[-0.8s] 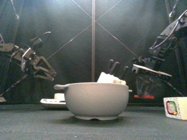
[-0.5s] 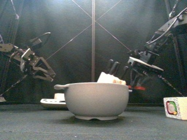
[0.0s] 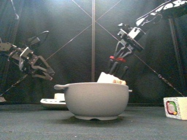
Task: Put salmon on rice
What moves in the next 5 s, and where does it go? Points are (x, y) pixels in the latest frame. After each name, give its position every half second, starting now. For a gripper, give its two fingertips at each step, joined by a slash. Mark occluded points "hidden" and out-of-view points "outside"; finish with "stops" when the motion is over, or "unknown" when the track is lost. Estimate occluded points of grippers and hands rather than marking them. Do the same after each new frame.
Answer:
red salmon slice: (118, 59) (109, 59) (101, 59) (93, 60) (84, 65) (73, 73) (68, 82) (67, 87) (67, 89) (67, 90) (67, 91)
robot's left gripper: (50, 74)/(51, 68) (42, 65)/(42, 58) (38, 65)/(38, 58) (38, 65)/(38, 59) (38, 65)/(38, 59) (38, 66)/(38, 59) stops
robot's right gripper: (114, 55)/(119, 58) (97, 52)/(101, 56) (94, 58)/(99, 61) (90, 56)/(94, 59) (84, 60)/(84, 62) (73, 69)/(72, 69) (68, 78)/(67, 78) (68, 85)/(66, 84) (68, 85)/(66, 84) (67, 86)/(65, 85) (67, 87)/(65, 86)

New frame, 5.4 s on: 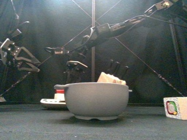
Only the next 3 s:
robot's right gripper: (68, 88)/(65, 87) (67, 88)/(64, 87) (66, 86)/(63, 85) (64, 81)/(62, 82) (65, 81)/(64, 82) (65, 84)/(64, 85) (65, 86)/(64, 86)

